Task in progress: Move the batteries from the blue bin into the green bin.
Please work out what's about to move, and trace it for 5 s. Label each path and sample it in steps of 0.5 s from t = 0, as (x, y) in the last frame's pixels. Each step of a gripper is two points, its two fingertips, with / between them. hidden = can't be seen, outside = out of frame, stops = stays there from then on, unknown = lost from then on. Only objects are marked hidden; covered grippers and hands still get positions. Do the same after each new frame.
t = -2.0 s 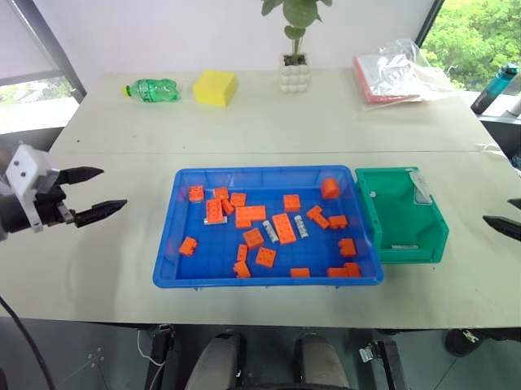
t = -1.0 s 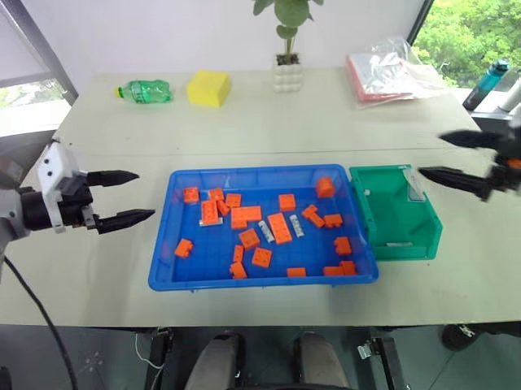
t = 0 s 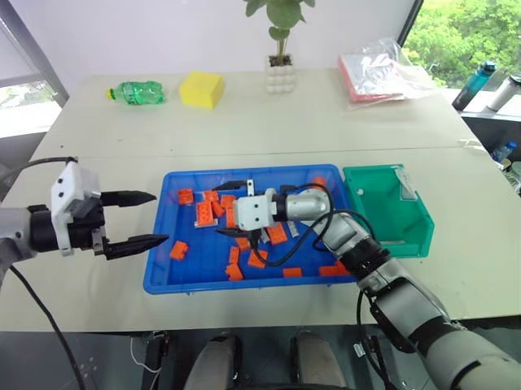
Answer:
grey battery: (206, 223) (199, 225) (200, 224) (201, 223) (201, 223) (200, 224) (200, 225) (199, 231) (231, 182) (399, 191) (387, 211)
large orange brick: (204, 213) (197, 215) (179, 246) (164, 271) (165, 271) (164, 271) (164, 271) (164, 271) (168, 268) (173, 266) (175, 265)
left gripper: (157, 197)/(169, 236) (161, 198)/(173, 237) (161, 196)/(173, 235) (161, 196)/(173, 234) (158, 198)/(169, 239) (159, 204)/(170, 243) (159, 199)/(171, 239) (160, 193)/(172, 233) (173, 191)/(184, 231) (186, 187)/(196, 227) (190, 186)/(199, 227)
right gripper: (212, 188)/(215, 230) (195, 195)/(199, 235) (198, 200)/(200, 219) (211, 197)/(212, 201) (186, 211)/(187, 231) (187, 214)/(186, 235) (191, 216)/(191, 238) (194, 223)/(192, 237) (228, 179)/(227, 186) (396, 186)/(392, 193) (332, 179)/(324, 193)

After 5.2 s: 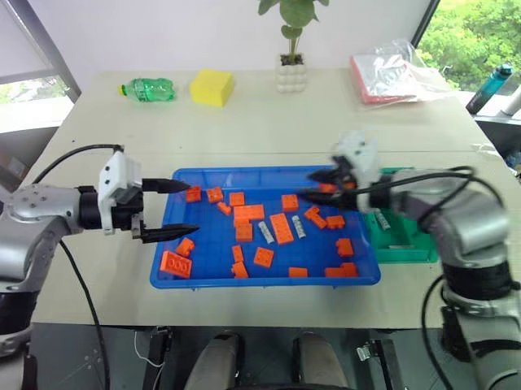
grey battery: (266, 232) (265, 232) (265, 232) (267, 230) (342, 170) (392, 209) (401, 230) hidden hidden (393, 227) (392, 227)
grey battery: (299, 227) hidden hidden hidden (318, 223) (316, 222) (316, 222) (316, 223) (315, 222) (311, 222) (310, 222)
left gripper: (191, 186)/(200, 227) (196, 191)/(204, 233) (200, 194)/(210, 236) (200, 186)/(211, 228) (202, 185)/(214, 224) (194, 189)/(206, 224) (193, 185)/(208, 220) (191, 181)/(207, 217) (191, 177)/(207, 213) stops
right gripper: (307, 175)/(296, 193) (262, 216)/(253, 235) (266, 221)/(257, 240) (266, 222)/(261, 233) (340, 165)/(336, 172) (406, 183)/(386, 195) (352, 195)/(335, 215) (326, 202)/(313, 225) (312, 201)/(304, 227) (294, 186)/(304, 217) (292, 202)/(310, 234)

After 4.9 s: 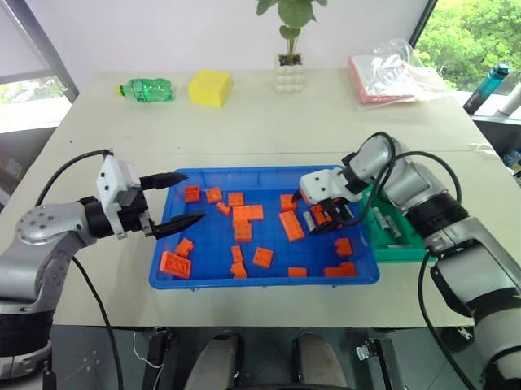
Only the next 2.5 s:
grey battery: (310, 222) (310, 222) (311, 222) (313, 220) (347, 206) (396, 189)
right gripper: (291, 202)/(309, 233) (296, 202)/(312, 235) (302, 200)/(314, 233) (303, 206)/(313, 234) (342, 195)/(343, 218) (396, 179)/(385, 199)

